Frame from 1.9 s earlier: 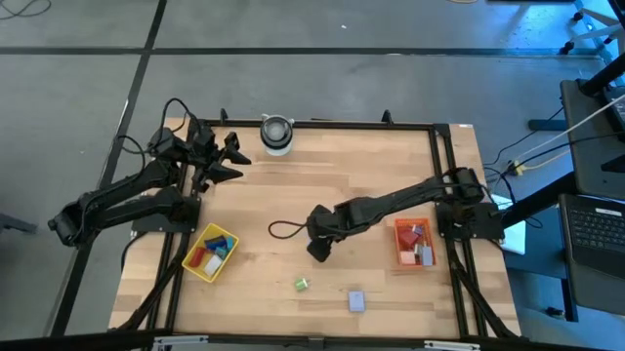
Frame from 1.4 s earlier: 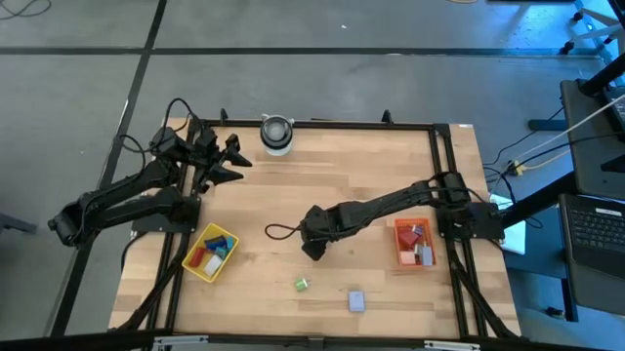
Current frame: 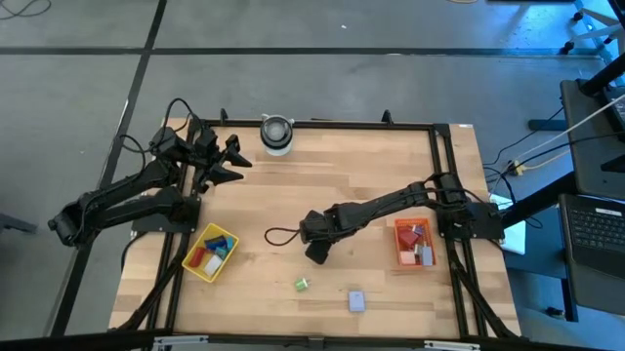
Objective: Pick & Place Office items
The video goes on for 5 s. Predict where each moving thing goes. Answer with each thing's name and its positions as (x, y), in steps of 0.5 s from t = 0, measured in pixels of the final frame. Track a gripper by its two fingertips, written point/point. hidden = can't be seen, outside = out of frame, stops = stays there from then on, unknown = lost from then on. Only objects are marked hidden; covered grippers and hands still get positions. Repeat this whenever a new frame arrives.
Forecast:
lavender box 1: hidden hidden (362, 186) (393, 192) (408, 213) hidden (406, 230) stops
robot's right gripper: (320, 240)/(323, 234) (325, 229)/(328, 222) (358, 193)/(363, 187) (389, 195)/(393, 190) (408, 221)/(413, 217) (410, 234)/(415, 230) (406, 240)/(411, 236) (402, 240)/(415, 231) (404, 233)/(415, 224) (378, 248)/(388, 240) (374, 251)/(387, 239)

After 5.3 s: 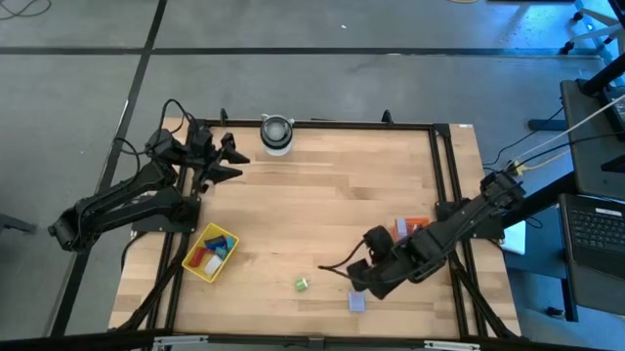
lavender box 2: (356, 301) hidden hidden hidden hidden hidden hidden (374, 246) (408, 237) (423, 228) (418, 229)
robot's left gripper: (249, 161)/(242, 171) (248, 166)/(241, 176) (249, 166)/(241, 176) (247, 171)/(239, 181) (247, 178)/(237, 187) (247, 178)/(237, 188) (248, 176)/(238, 186) (249, 169)/(242, 180) (250, 167)/(243, 179) (255, 159)/(250, 170) (260, 158)/(256, 168)
robot's right gripper: (360, 270)/(376, 262) (352, 305)/(368, 299) (347, 304)/(363, 300) (348, 306)/(367, 302) (343, 306)/(362, 302) (346, 300)/(359, 297) (341, 292)/(353, 287) (358, 253)/(371, 247) (400, 238)/(411, 233) (415, 229)/(426, 225) (409, 234)/(420, 231)

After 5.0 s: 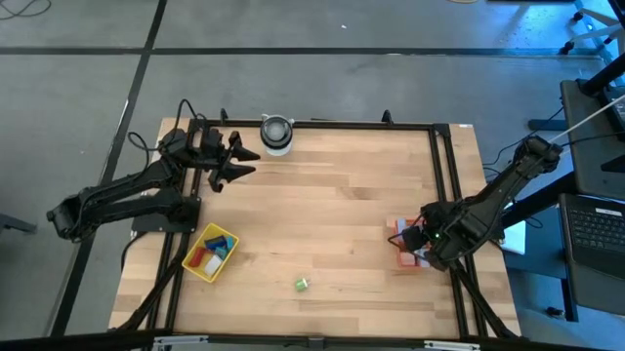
robot's right gripper: (409, 234)/(420, 231) (410, 235)/(421, 231) (408, 236)/(423, 232) (410, 230)/(424, 224) (370, 235)/(373, 229) (345, 251)/(347, 239) (319, 271)/(318, 254) (304, 284)/(303, 268) (301, 292)/(299, 277) (300, 293)/(299, 278) (301, 294)/(300, 283)

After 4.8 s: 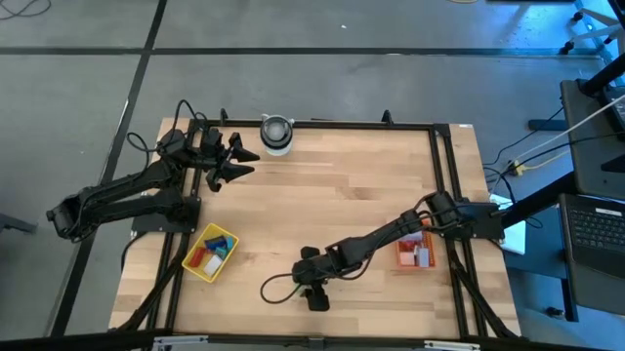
green tape roll: (301, 285) hidden hidden hidden (395, 234) (401, 240) (409, 248) hidden hidden hidden hidden
robot's left gripper: (259, 158)/(254, 168) (259, 158)/(254, 168) (258, 159)/(253, 169) (253, 159)/(247, 170) (253, 159)/(247, 170) (253, 157)/(248, 169) (253, 157)/(248, 168) (253, 156)/(248, 168) (253, 156)/(248, 168) (251, 149)/(247, 161) (249, 126)/(251, 137)
robot's right gripper: (301, 296)/(300, 281) (302, 294)/(301, 285) (308, 277)/(307, 269) (333, 243)/(333, 234) (381, 235)/(382, 228) (401, 247)/(402, 240) (405, 258)/(408, 252) (403, 261)/(406, 252) (403, 263)/(407, 254) (395, 251)/(397, 240) (361, 181)/(362, 168)

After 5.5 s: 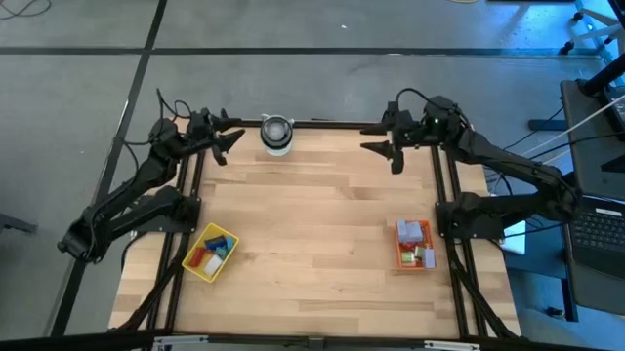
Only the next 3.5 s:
robot's left gripper: (241, 120)/(245, 130) (221, 131)/(225, 142) (219, 136)/(221, 145) (229, 142)/(232, 151) (238, 153)/(243, 165) (241, 159)/(247, 171) (243, 163)/(248, 175) (248, 174)/(250, 187)
robot's right gripper: (360, 144)/(359, 132) (393, 152)/(393, 142) (405, 151)/(408, 143) (400, 149)/(405, 143) (391, 158)/(396, 151) (389, 162)/(394, 155) (389, 164)/(393, 156) (392, 158)/(398, 151)

